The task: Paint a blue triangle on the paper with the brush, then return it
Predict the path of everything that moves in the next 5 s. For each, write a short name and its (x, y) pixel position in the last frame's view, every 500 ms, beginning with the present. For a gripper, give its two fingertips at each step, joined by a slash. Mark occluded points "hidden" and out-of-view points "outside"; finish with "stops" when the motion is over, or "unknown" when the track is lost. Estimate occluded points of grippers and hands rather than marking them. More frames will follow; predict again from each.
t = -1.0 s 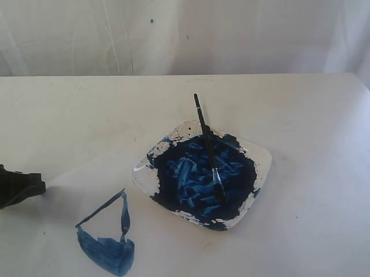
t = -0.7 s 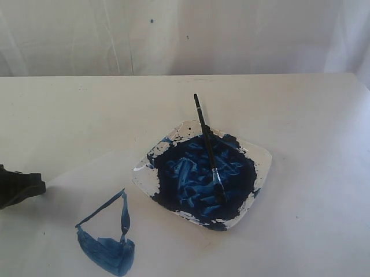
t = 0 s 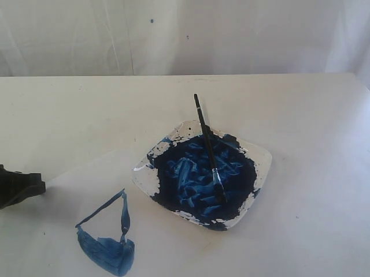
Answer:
robot's left gripper: (69, 166)/(71, 166) (43, 141)/(44, 141) outside outside stops

